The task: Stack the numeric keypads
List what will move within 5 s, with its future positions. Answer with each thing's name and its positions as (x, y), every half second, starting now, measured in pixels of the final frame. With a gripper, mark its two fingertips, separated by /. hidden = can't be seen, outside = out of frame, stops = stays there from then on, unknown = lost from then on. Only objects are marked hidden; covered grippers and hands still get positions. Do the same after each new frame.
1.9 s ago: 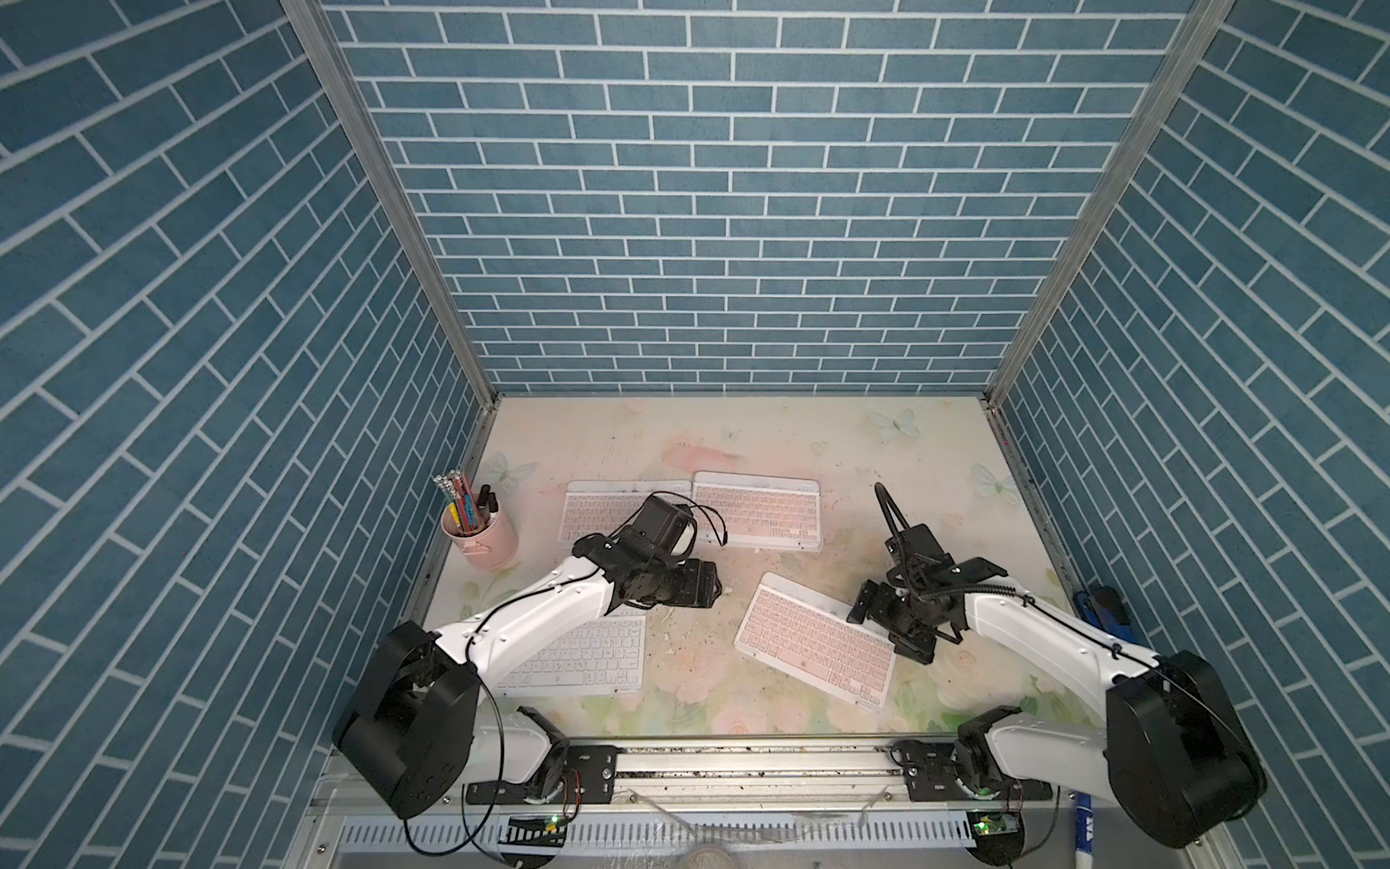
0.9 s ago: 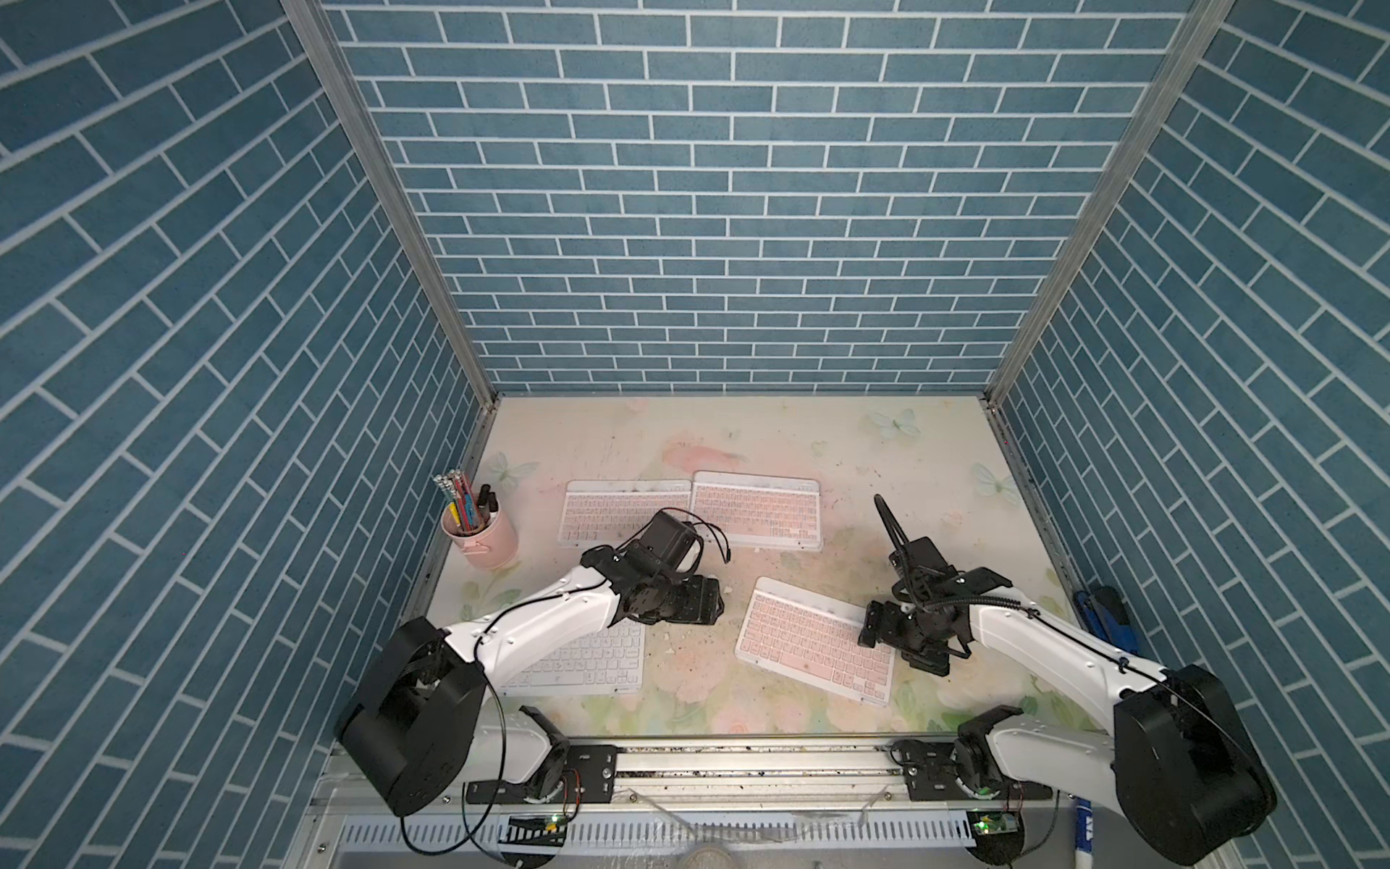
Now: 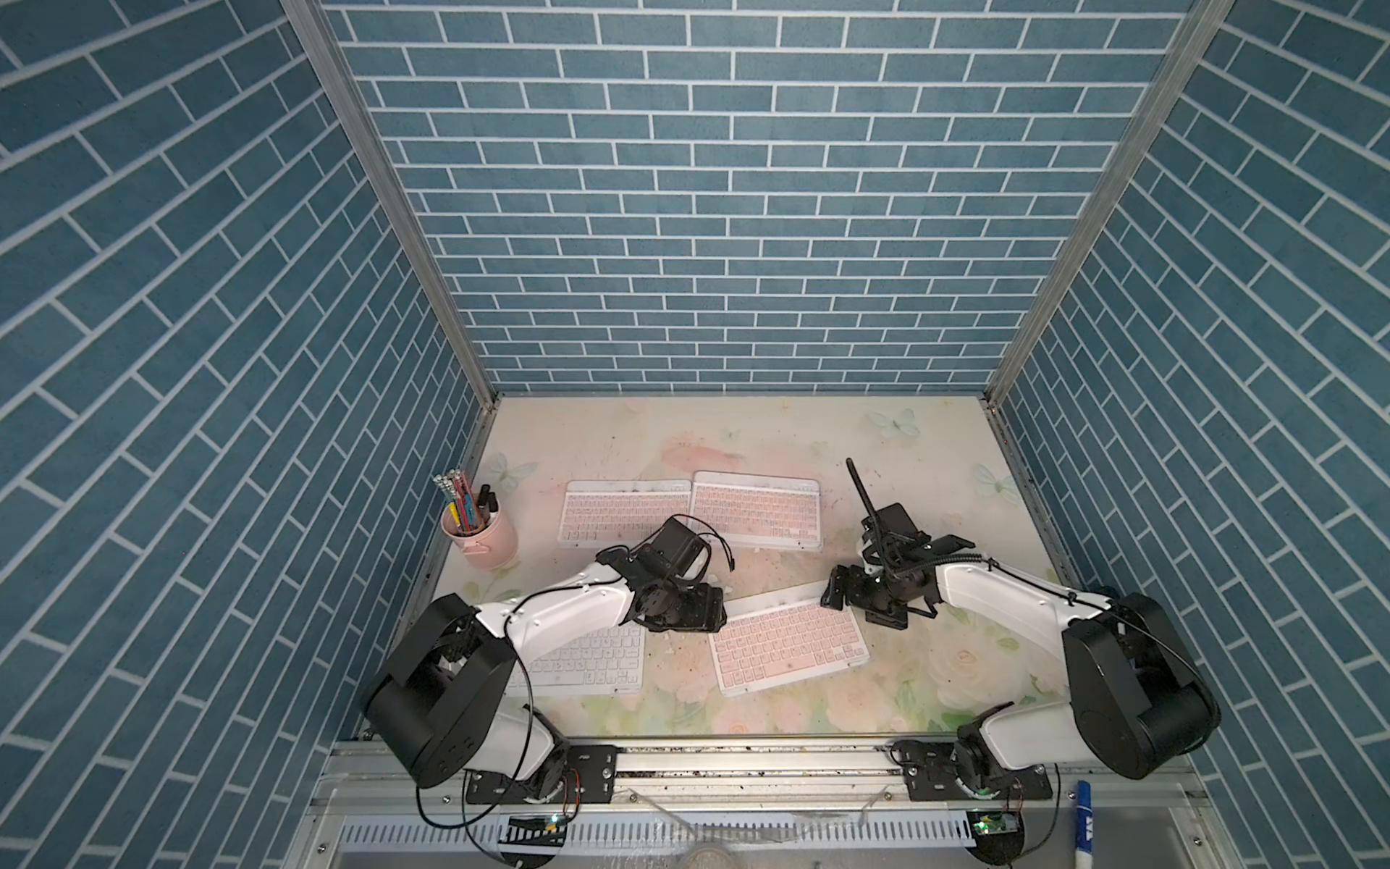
pink keyboard: (786, 639) (778, 639) (775, 637) (770, 635) (764, 637) (762, 632) (772, 624) (775, 601) (773, 554) (771, 506) (765, 495)
robot's left gripper: (686, 621)/(725, 621) (698, 637)/(737, 636) (699, 632)/(738, 631) (697, 637)/(736, 636) (689, 635)/(729, 634) (687, 634)/(727, 633) (705, 637)/(743, 636) (699, 628)/(738, 627) (663, 579)/(702, 572) (659, 570)/(698, 562) (660, 569)/(699, 561)
robot's right gripper: (823, 603)/(865, 617) (809, 631)/(850, 636) (810, 626)/(850, 636) (804, 624)/(842, 632) (802, 631)/(832, 645) (806, 610)/(830, 629) (795, 609)/(809, 624) (812, 621)/(813, 622) (805, 551)/(805, 551) (801, 507)/(802, 508) (793, 500)/(794, 500)

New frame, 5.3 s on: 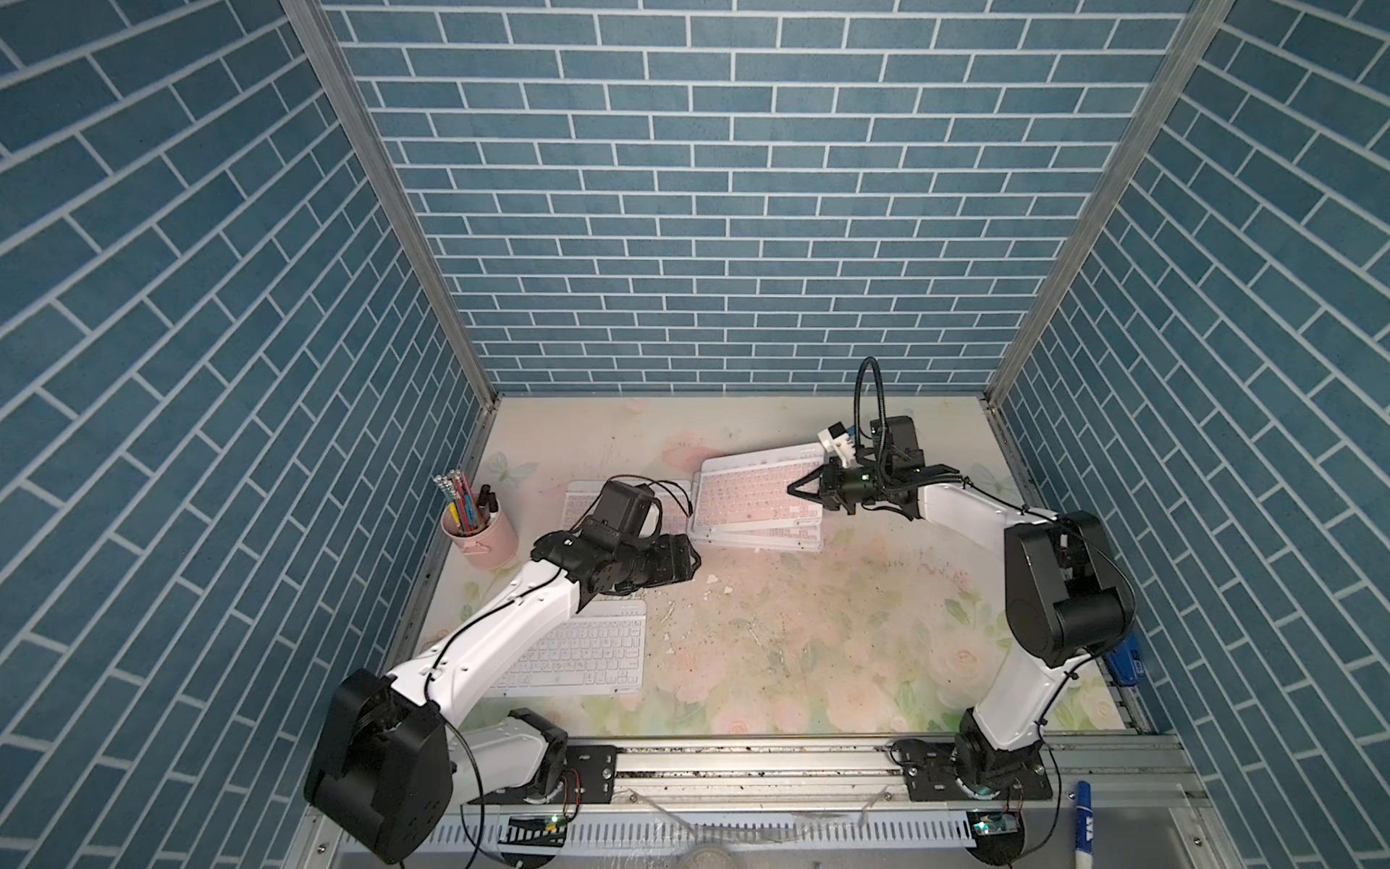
robot's left gripper: (660, 569)/(699, 561) (661, 569)/(700, 561) (662, 568)/(700, 560) (662, 569)/(700, 561) (662, 571)/(700, 563) (662, 572)/(700, 563) (662, 572)/(700, 564) (660, 575)/(699, 567) (623, 621)/(665, 614) (615, 646)/(659, 642) (626, 648)/(669, 645)
robot's right gripper: (789, 489)/(790, 490) (784, 494)/(785, 495) (790, 492)/(791, 492) (789, 491)/(793, 496) (790, 495)/(794, 500) (790, 497)/(800, 506) (797, 497)/(810, 507) (819, 503)/(834, 513) (840, 515)/(856, 524) (822, 548)/(840, 553) (825, 545)/(843, 551)

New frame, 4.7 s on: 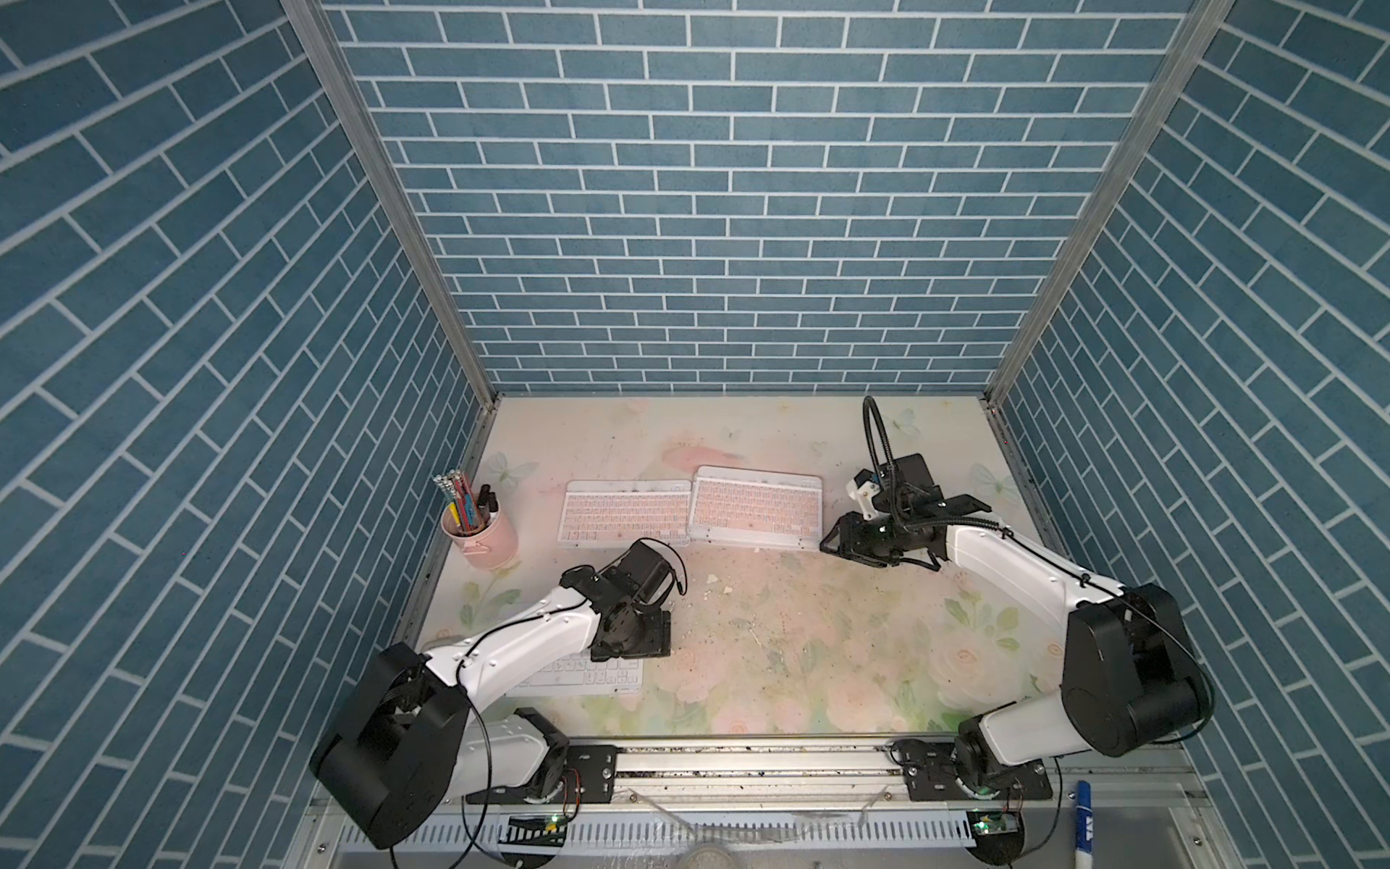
white keyboard: (569, 650) (572, 648) (621, 630) (690, 618) (723, 615) stops
robot's left gripper: (620, 648)/(664, 645) (627, 649)/(670, 645) (674, 634)/(715, 632) (765, 619)/(802, 617) (761, 610)/(799, 606) (652, 594)/(691, 586) (643, 614)/(683, 607) (650, 632)/(690, 625) (652, 631)/(694, 625) (648, 622)/(689, 616) (657, 618)/(697, 613)
robot's right gripper: (822, 546)/(840, 552) (825, 547)/(843, 552) (829, 546)/(847, 551) (853, 543)/(871, 551) (856, 560)/(873, 568) (827, 610)/(848, 618) (806, 609)/(828, 616) (805, 607)/(827, 616) (814, 606)/(836, 614) (804, 614)/(826, 620) (780, 614)/(802, 620)

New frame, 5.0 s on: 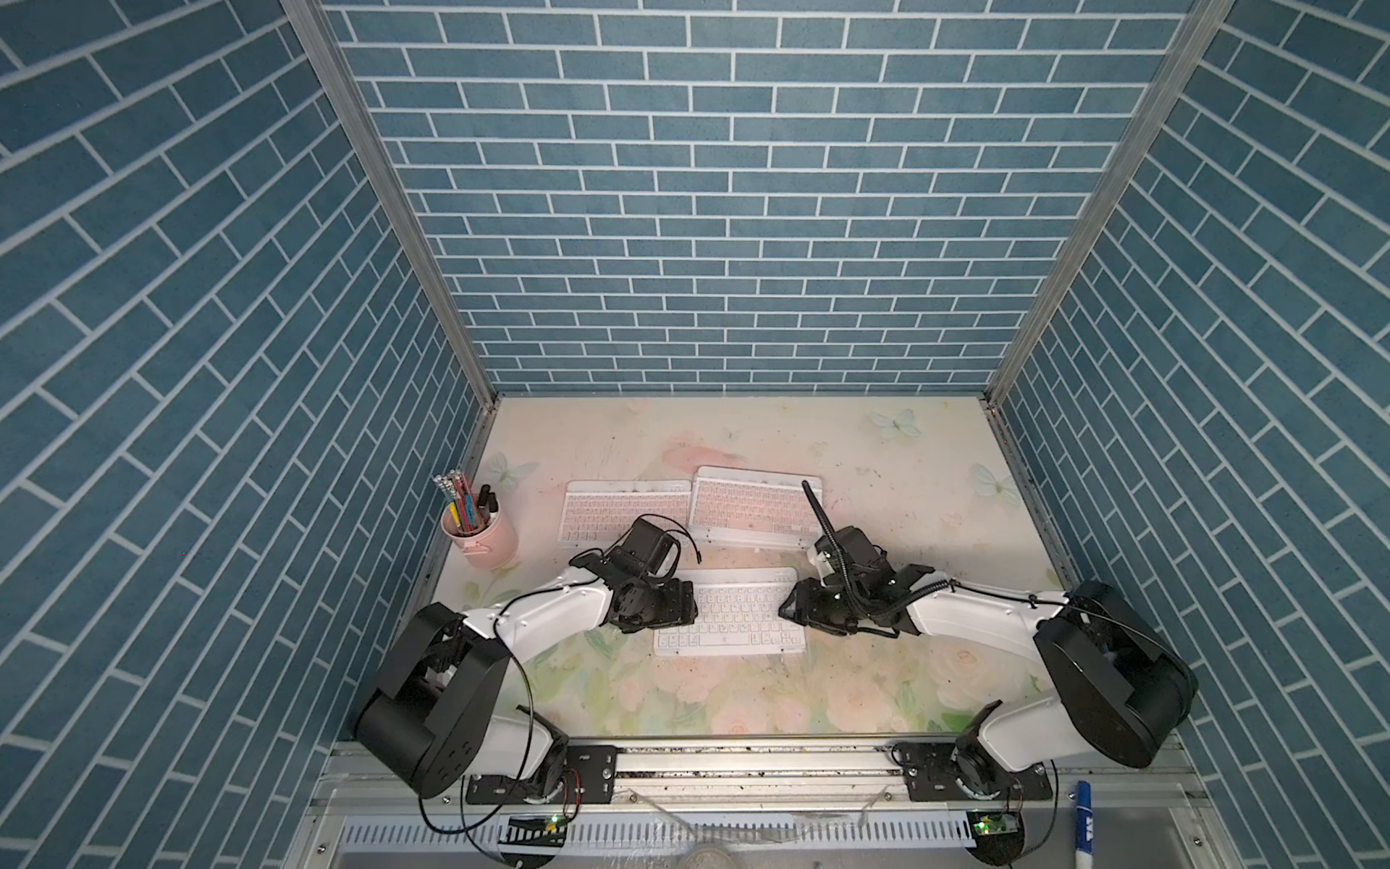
white keyboard: (730, 613) (722, 610) (715, 604) (723, 591) (741, 574) (759, 557) (763, 514) (762, 498) stops
robot's left gripper: (657, 619)/(697, 613) (652, 617)/(692, 612) (644, 617)/(685, 612) (652, 623)/(692, 618) (672, 627)/(710, 622) (657, 600)/(696, 591) (645, 578)/(685, 566) stops
robot's right gripper: (780, 612)/(801, 619) (774, 605)/(792, 617) (768, 588)/(782, 600) (763, 599)/(775, 611) (767, 617)/(775, 624) (786, 598)/(787, 599) (801, 516)/(802, 516) (797, 499)/(798, 500) stops

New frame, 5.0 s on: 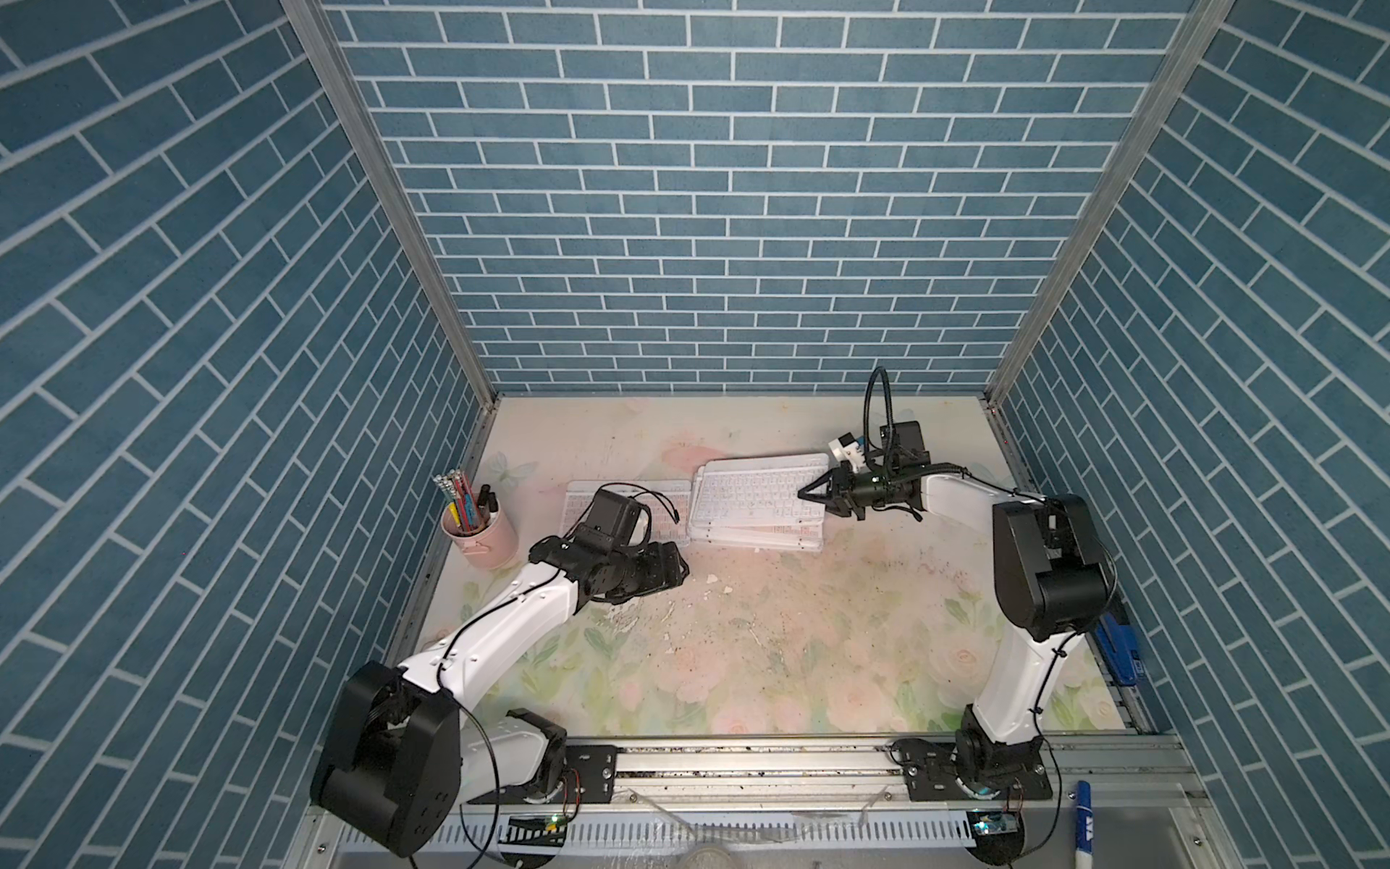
pink keyboard: (625, 513) (625, 513) (625, 513) (625, 513) (625, 513) (625, 513) (626, 519) (629, 551) (632, 583) (634, 602) (634, 602)
robot's left gripper: (648, 582)/(687, 570) (648, 585)/(687, 572) (648, 588)/(687, 575) (647, 587)/(686, 575) (638, 577)/(678, 566) (634, 511)/(670, 498) (632, 517)/(668, 506) (627, 548)/(664, 537) (642, 580)/(682, 572) (639, 592)/(681, 584) (632, 549)/(671, 539)
robot's right gripper: (798, 494)/(802, 499) (798, 495)/(805, 504) (800, 496)/(812, 507) (807, 503)/(821, 514) (826, 504)/(842, 513) (836, 501)/(851, 510) (837, 495)/(852, 503) (836, 490)/(851, 498) (835, 485)/(849, 494) (800, 510)/(814, 516) (795, 516)/(810, 522)

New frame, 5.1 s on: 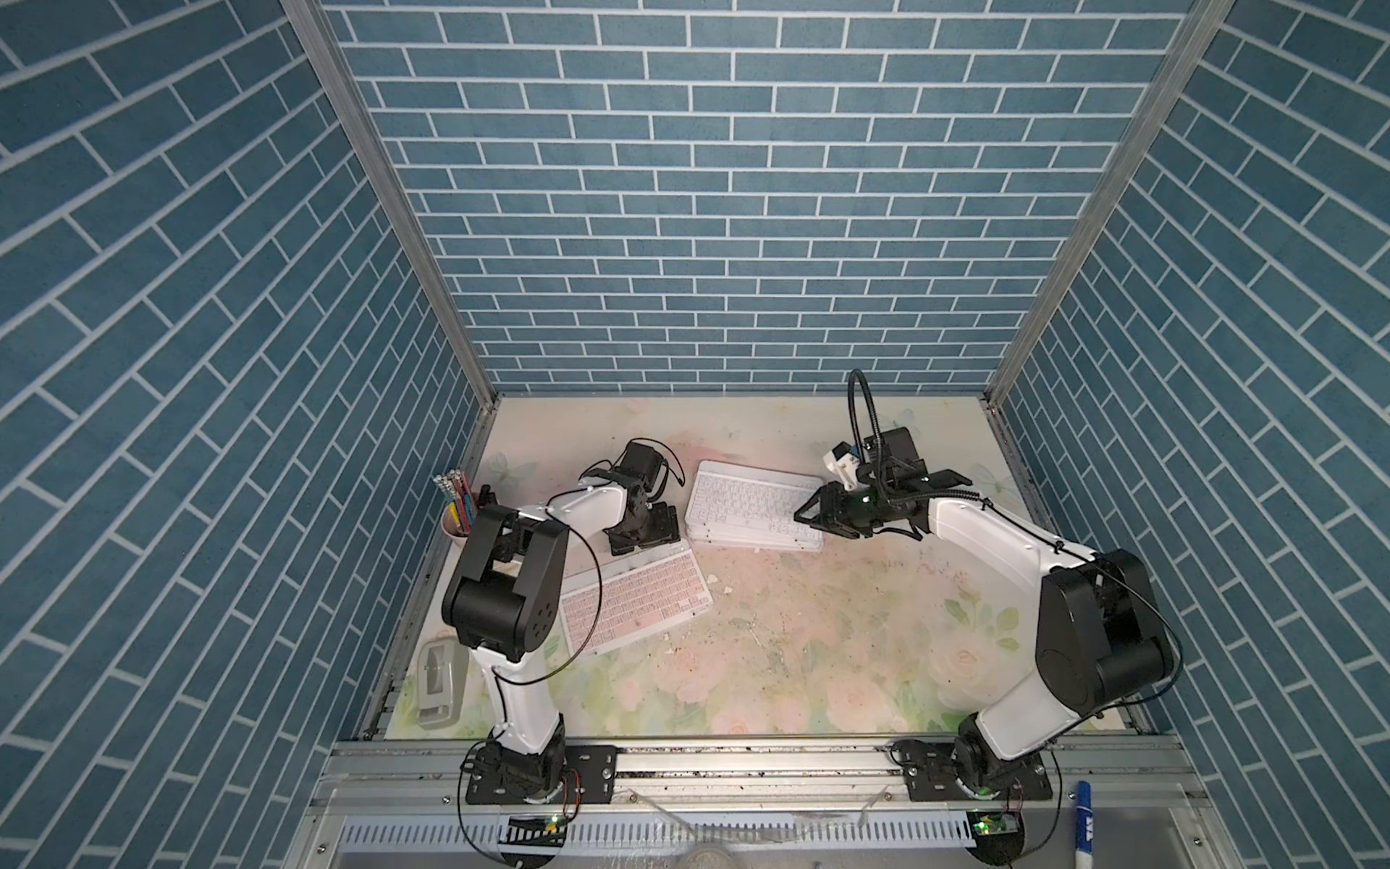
pink keyboard: (634, 602) (639, 609) (639, 613) (639, 613) (642, 612) (661, 610) (680, 608) (698, 604) (713, 604) stops
robot's left gripper: (634, 546)/(673, 537) (653, 558)/(691, 550) (654, 564)/(695, 555) (560, 598)/(606, 579) (562, 612)/(607, 591) (582, 620)/(628, 600) (604, 619)/(650, 602) (627, 606)/(674, 594) (643, 604)/(689, 594) stops
robot's right gripper: (795, 517)/(809, 523) (792, 523)/(806, 529) (786, 528)/(801, 533) (777, 533)/(791, 539) (773, 530)/(786, 536) (778, 543)/(791, 549) (768, 578)/(782, 582) (759, 587)/(775, 590) (769, 603)/(791, 607) stops

